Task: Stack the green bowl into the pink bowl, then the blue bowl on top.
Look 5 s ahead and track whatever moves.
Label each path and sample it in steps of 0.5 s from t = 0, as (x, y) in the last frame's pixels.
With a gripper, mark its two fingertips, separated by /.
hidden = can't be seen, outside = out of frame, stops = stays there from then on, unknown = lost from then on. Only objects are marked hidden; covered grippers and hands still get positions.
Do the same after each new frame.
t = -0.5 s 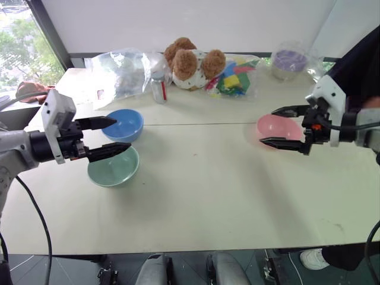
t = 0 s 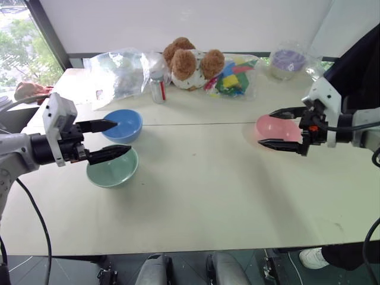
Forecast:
pink bowl: (278, 131) (278, 131) (278, 131) (273, 126) (201, 154) (201, 155) (201, 155) (201, 155) (201, 155) (201, 155) (198, 156)
green bowl: (113, 166) (113, 166) (113, 166) (113, 166) (113, 166) (113, 166) (113, 166) (114, 165) (170, 139) (205, 148) (199, 152)
left gripper: (118, 123)/(132, 147) (119, 122)/(133, 145) (121, 120)/(135, 144) (120, 122)/(134, 146) (115, 123)/(130, 147) (109, 153)/(122, 178) (109, 170)/(119, 195) (119, 178)/(125, 183) (166, 152)/(172, 161) (197, 150)/(197, 162) (195, 106)/(189, 136)
right gripper: (269, 115)/(257, 142) (267, 124)/(254, 145) (266, 133)/(252, 148) (261, 132)/(254, 136) (204, 164)/(198, 175) (197, 151)/(201, 180) (221, 130)/(224, 164) (235, 122)/(232, 154) (254, 137)/(248, 165) (264, 146)/(255, 175) (259, 142)/(250, 172)

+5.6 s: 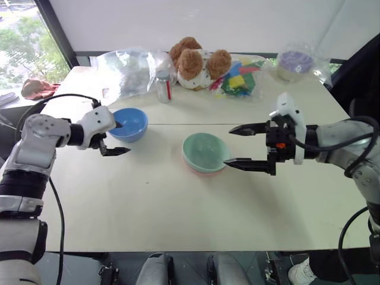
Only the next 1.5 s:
blue bowl: (128, 125) (151, 129) (180, 134) (210, 140)
left gripper: (123, 126)/(131, 150) (143, 135)/(149, 153) (171, 142)/(174, 156) (198, 149)/(199, 159)
right gripper: (228, 132)/(223, 162) (239, 135)/(231, 164) (251, 139)/(240, 168) (264, 143)/(250, 172)

